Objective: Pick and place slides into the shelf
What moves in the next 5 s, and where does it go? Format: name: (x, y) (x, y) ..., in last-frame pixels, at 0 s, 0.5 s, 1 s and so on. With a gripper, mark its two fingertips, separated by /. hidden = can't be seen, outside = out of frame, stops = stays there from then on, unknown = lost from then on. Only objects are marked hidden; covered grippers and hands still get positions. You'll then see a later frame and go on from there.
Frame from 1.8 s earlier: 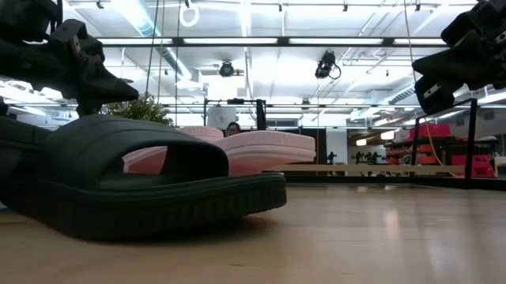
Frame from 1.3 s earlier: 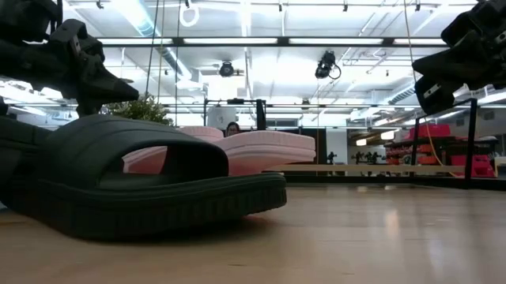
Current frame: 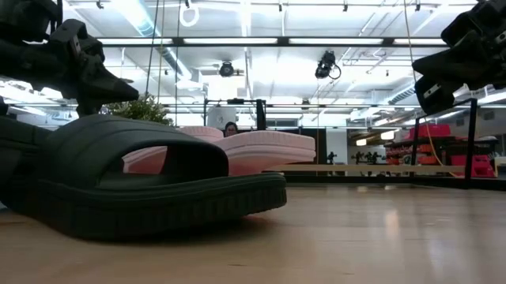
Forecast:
robot's left gripper: (137, 97)/(137, 94) (137, 97)/(137, 95) (137, 97)/(137, 94) (137, 97)/(137, 95) (139, 98)/(139, 96) (147, 77)/(147, 74) (163, 51)/(163, 49) (184, 32)/(185, 29) outside (177, 9)/(177, 6) (168, 20)/(168, 17)
robot's right gripper: (414, 65)/(413, 66) (414, 65)/(413, 66) (414, 65)/(413, 66) (414, 63)/(413, 65) (395, 72)/(395, 74) (378, 49)/(378, 51) (341, 34)/(341, 36) (335, 9)/(334, 11) outside (392, 40)/(379, 48) (299, 22)/(291, 43)

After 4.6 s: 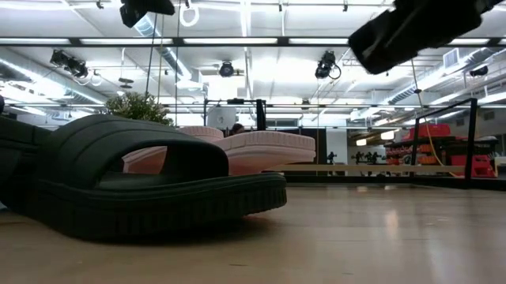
pink slide sandal: (174, 153) (174, 153) (174, 153) (174, 153) (174, 153) (174, 153) (174, 153) (174, 153) (173, 153) (172, 153) (163, 154)
robot's left gripper: (173, 14)/(173, 11) (168, 21)/(168, 17) (166, 11)/(166, 10) outside (182, 7)/(182, 5) (182, 8)/(182, 6) (182, 9)/(182, 6) (179, 5)/(179, 4) outside outside outside
robot's right gripper: (382, 53)/(366, 63) (307, 42)/(300, 61) (319, 43)/(306, 60) (293, 67)/(282, 70) (273, 89)/(260, 82) (243, 103)/(235, 93) (228, 90)/(235, 94) (213, 90)/(239, 115) (188, 102)/(221, 136) (186, 121)/(220, 152) (171, 136)/(195, 162)

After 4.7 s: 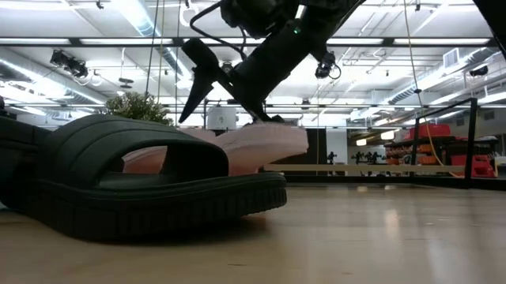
pink slide sandal: (169, 154) (160, 154) (172, 107) (248, 14) (299, 15) (332, 36) (370, 76) (401, 106) (410, 123) (406, 132) (411, 139)
pink slide sandal: (251, 152) (247, 166) (237, 170) stops
robot's left gripper: outside outside outside outside outside outside (164, 2)/(164, 1) outside outside (182, 7)/(183, 5) (183, 7)/(183, 5)
robot's right gripper: (179, 120)/(209, 152) (175, 147)/(187, 160) (202, 60)/(207, 67) outside outside (346, 13)/(348, 12) (385, 59)/(386, 57) (422, 88)/(422, 85) (427, 102)/(425, 98) (418, 110)/(416, 107) (434, 130)/(432, 127)

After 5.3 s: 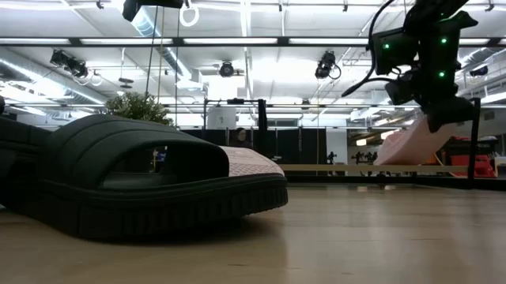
pink slide sandal: (414, 142) (414, 140) (420, 142) (422, 145) (423, 148) (424, 151) stops
robot's left gripper: (183, 7)/(183, 5) (183, 7)/(184, 5) (183, 7)/(183, 5) (183, 7)/(183, 4) (183, 7)/(184, 4) (182, 7)/(184, 4) (182, 8)/(183, 4) (172, 24)/(174, 21) (162, 33)/(163, 30) (150, 72)/(150, 69) (149, 64)/(149, 60)
robot's right gripper: (435, 130)/(433, 127) (435, 124)/(433, 121) (443, 134)/(438, 130) (450, 141)/(444, 139) (453, 145)/(442, 141) (455, 145)/(442, 141) (372, 92)/(372, 95) (333, 52)/(340, 73) (354, 96)/(358, 116) (315, 81)/(327, 106) (347, 64)/(354, 96)

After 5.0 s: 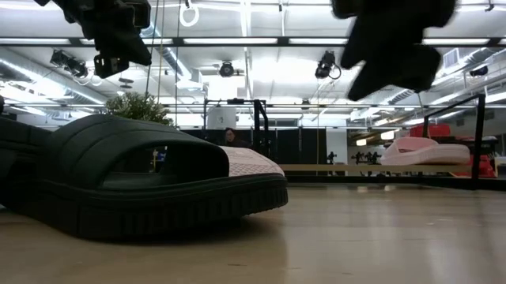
pink slide sandal: (238, 170) (238, 170) (238, 170) (238, 170) (238, 170) (238, 170) (232, 173) (228, 121) (231, 69) (273, 11) (315, 4)
robot's left gripper: (149, 64)/(149, 60) (161, 46)/(162, 41) (165, 32)/(166, 27) (163, 28)/(163, 24) (165, 30)/(165, 27) (165, 31)/(165, 26) (164, 31)/(165, 26) (165, 31)/(165, 26) (167, 33)/(167, 29) (169, 36)/(169, 31) (184, 22)/(185, 18)
robot's right gripper: (347, 64)/(354, 96) (383, 90)/(352, 94) (335, 124)/(293, 105) (300, 164)/(266, 131) (302, 189)/(261, 150) (279, 204)/(239, 162) (264, 205)/(238, 177) (252, 152)/(245, 144) (249, 5)/(246, 3) outside outside

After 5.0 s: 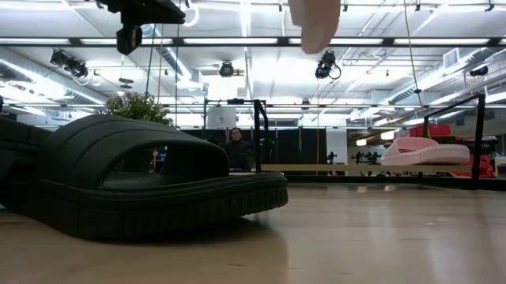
pink slide sandal: (315, 4) (296, 14) (294, 26) (298, 20) (304, 7) hidden hidden hidden hidden hidden hidden
robot's left gripper: (184, 22)/(185, 18) (186, 22)/(187, 18) (187, 20)/(187, 17) (187, 20)/(187, 17) (189, 28)/(190, 25) (190, 24)/(191, 19) outside outside outside outside outside

